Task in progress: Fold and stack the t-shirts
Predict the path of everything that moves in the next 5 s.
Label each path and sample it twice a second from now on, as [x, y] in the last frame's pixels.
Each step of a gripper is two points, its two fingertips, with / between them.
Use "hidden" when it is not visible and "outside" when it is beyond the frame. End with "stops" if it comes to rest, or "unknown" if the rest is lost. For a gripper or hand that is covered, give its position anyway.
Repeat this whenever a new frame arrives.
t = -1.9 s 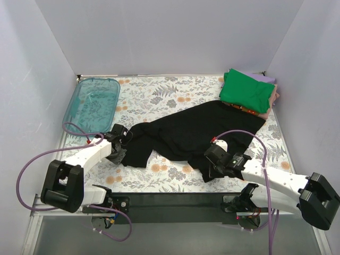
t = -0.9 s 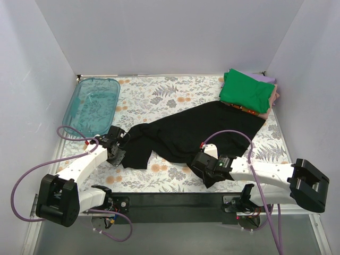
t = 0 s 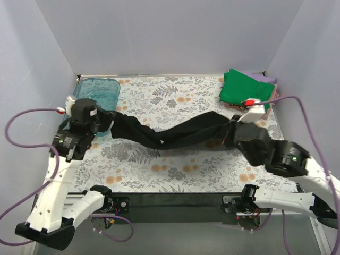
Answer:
black t-shirt: [173, 133] [207, 116] [178, 126] [161, 135] [162, 93] [158, 94] [155, 137] [164, 145] [169, 153] [169, 157] [169, 161]
robot's left gripper: [114, 113]/[114, 112] [60, 55]/[60, 54] [35, 72]/[35, 71] [109, 57]/[110, 56] [96, 38]/[97, 37] [43, 61]/[43, 60] [47, 49]/[48, 48] [118, 76]/[119, 75] [133, 96]/[133, 95] [129, 107]/[130, 107] [126, 136]/[127, 135]
robot's right gripper: [220, 127]/[220, 127] [305, 70]/[305, 70] [290, 78]/[290, 78] [238, 81]/[238, 81] [240, 48]/[240, 48] [279, 70]/[279, 70] [278, 77]/[278, 77] [233, 97]/[233, 97] [226, 105]/[226, 105] [228, 108]/[228, 108] [230, 113]/[230, 113]

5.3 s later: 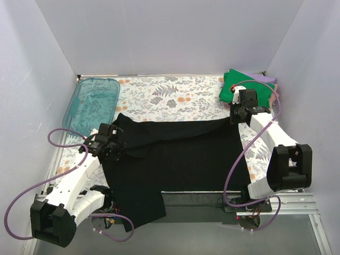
robot's right gripper: [232, 119]/[232, 119] [229, 127]/[231, 127] [206, 128]/[222, 124] [221, 143]/[236, 142] [227, 137]/[233, 138] [238, 134]/[238, 134] [239, 141]/[249, 140] [211, 134]/[223, 131] [144, 152]/[152, 147] [140, 152]/[146, 150] [144, 151]/[144, 151]

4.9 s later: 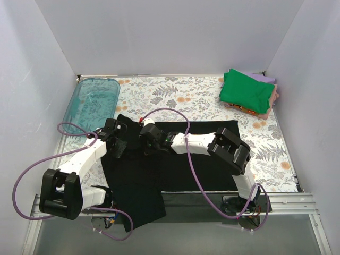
black t-shirt: [169, 162] [169, 162] [169, 162] [169, 162] [169, 162] [170, 161] [174, 156] [177, 148] [178, 145] stops
robot's left gripper: [124, 153]/[125, 152] [125, 156]/[126, 155] [129, 166]/[129, 165] [122, 175]/[129, 163] [124, 155]/[135, 139] [131, 138]/[142, 125] [136, 136]/[146, 124] [141, 122]/[152, 110] [143, 112]/[156, 102] [129, 174]/[146, 164] [135, 198]/[154, 193]
robot's right gripper: [143, 150]/[143, 150] [147, 151]/[147, 151] [154, 158]/[154, 158] [158, 164]/[168, 160] [182, 136]/[198, 133] [213, 129]/[229, 132] [223, 122]/[238, 126] [229, 118]/[244, 124] [238, 115]/[254, 121] [237, 139]/[254, 146] [235, 145]/[252, 152]

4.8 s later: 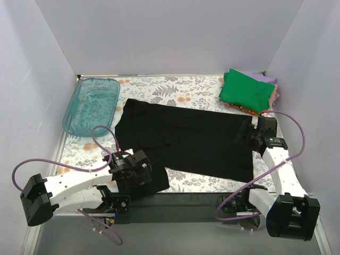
black t-shirt: [178, 145] [178, 145] [178, 144] [179, 143] [181, 140] [183, 138] [184, 135] [184, 131] [184, 129] stops
robot's left gripper: [130, 191]/[149, 184] [137, 198]/[154, 194] [140, 194]/[141, 194] [139, 183]/[140, 182] [143, 171]/[144, 171] [145, 162]/[146, 161] [148, 145]/[149, 145] [151, 127]/[152, 126] [154, 112]/[155, 112] [146, 108]/[155, 106] [138, 109]/[154, 102]
robot's right gripper: [236, 140]/[253, 147] [235, 147]/[251, 156] [234, 153]/[247, 165] [229, 162]/[242, 175] [229, 160]/[240, 172] [234, 167]/[234, 167] [235, 165]/[235, 165] [236, 155]/[236, 155] [236, 147]/[236, 147] [236, 137]/[239, 138] [233, 127]/[249, 133]

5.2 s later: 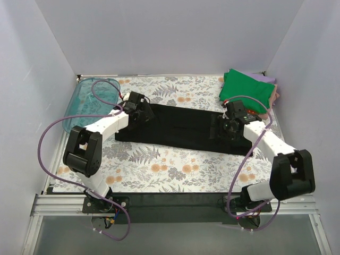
black t-shirt: [184, 128] [183, 128] [182, 127] [183, 122] [185, 124] [180, 127] [176, 128] stops
robot's left gripper: [136, 125]/[151, 117] [136, 131]/[150, 122] [134, 129]/[147, 120] [136, 118]/[150, 110] [147, 94]/[161, 88] [155, 89]/[168, 81] [156, 90]/[168, 82] [158, 122]/[176, 113] [150, 185]/[168, 180] [159, 183]/[166, 181] [164, 183]/[165, 182]
robot's right gripper: [209, 137]/[225, 139] [218, 139]/[234, 141] [239, 124]/[256, 129] [218, 128]/[234, 131] [200, 150]/[216, 151] [174, 177]/[188, 173] [171, 175]/[186, 170] [192, 166]/[210, 164] [204, 170]/[220, 170] [207, 176]/[215, 176] [206, 179]/[206, 179]

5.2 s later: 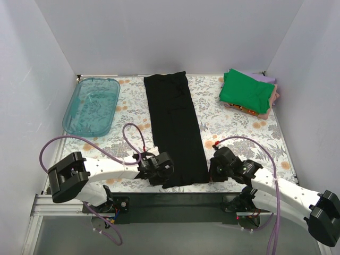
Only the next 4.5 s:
black t-shirt: [176, 128] [174, 123] [173, 115] [172, 109] [172, 108] [172, 107] [172, 107] [171, 105] stops
robot's left gripper: [164, 183]/[165, 182] [165, 170]/[166, 169] [160, 135]/[161, 134] [156, 118]/[157, 117] [154, 115]/[155, 114] [145, 118]/[159, 107] [155, 120]/[169, 110] [153, 107]/[165, 97] [148, 109]/[160, 98] [141, 137]/[154, 127]
robot's right gripper: [206, 179]/[206, 179] [200, 161]/[200, 161] [197, 128]/[197, 128] [194, 106]/[194, 106] [192, 101]/[192, 101] [187, 103]/[200, 101] [175, 110]/[188, 108] [175, 97]/[187, 96] [186, 105]/[200, 104] [187, 133]/[198, 134]

